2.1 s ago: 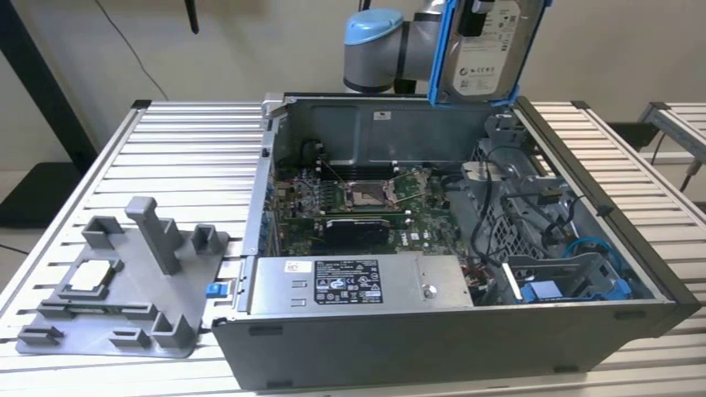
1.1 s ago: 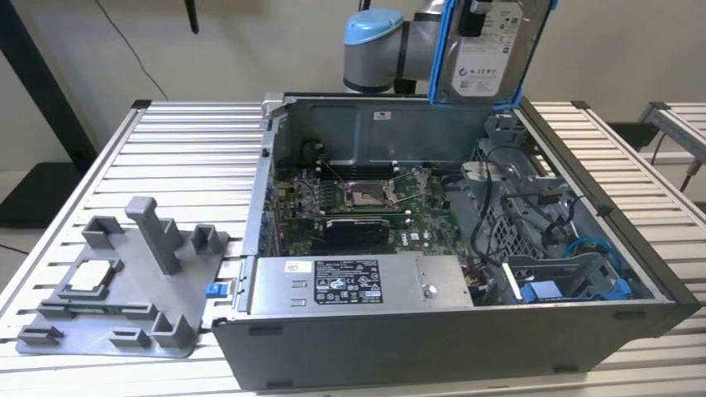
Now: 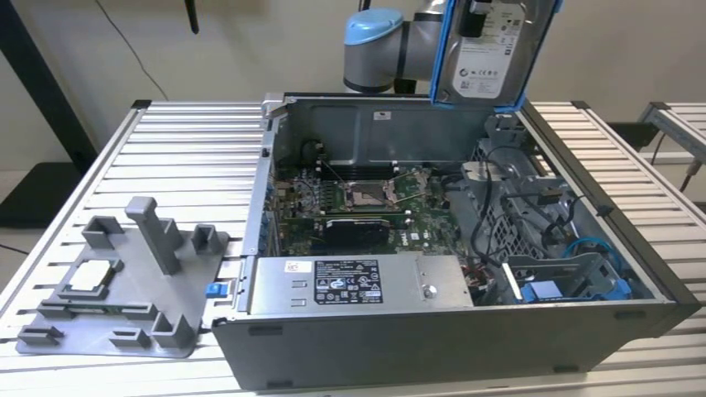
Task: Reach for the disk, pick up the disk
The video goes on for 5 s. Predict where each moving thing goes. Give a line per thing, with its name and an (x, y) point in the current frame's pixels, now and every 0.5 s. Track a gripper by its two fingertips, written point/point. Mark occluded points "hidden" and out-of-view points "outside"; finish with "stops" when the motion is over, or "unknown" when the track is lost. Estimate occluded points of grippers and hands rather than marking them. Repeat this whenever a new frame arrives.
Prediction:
hard disk in blue caddy: (493, 43) (494, 43) (495, 43) (497, 44) (500, 46) (505, 50) (514, 55) (525, 60) (539, 65) (552, 73) (565, 81)
gripper: (475, 29)/(475, 29) (475, 29)/(475, 29) (476, 29)/(476, 29) (477, 30)/(477, 30) (480, 33)/(480, 33) (485, 39)/(485, 39) (490, 46)/(490, 46) (499, 51)/(499, 51) (512, 54)/(512, 54) (525, 61)/(525, 61) (539, 70)/(539, 70)

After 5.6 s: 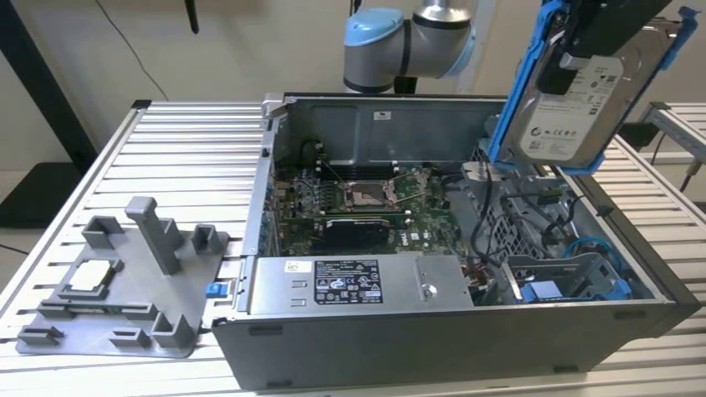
hard disk in blue caddy: (580, 90) (587, 97) (592, 104) (599, 113) (609, 124) (612, 138) (614, 153) (616, 168) (617, 181) (617, 193) (617, 202)
gripper: (557, 83)/(557, 83) (563, 92)/(563, 92) (563, 97)/(563, 97) (571, 106)/(571, 106) (585, 118)/(585, 118) (595, 133)/(595, 133) (599, 150)/(599, 150) (600, 165)/(600, 165) (600, 177)/(600, 177) (600, 187)/(600, 187) (604, 201)/(604, 201)

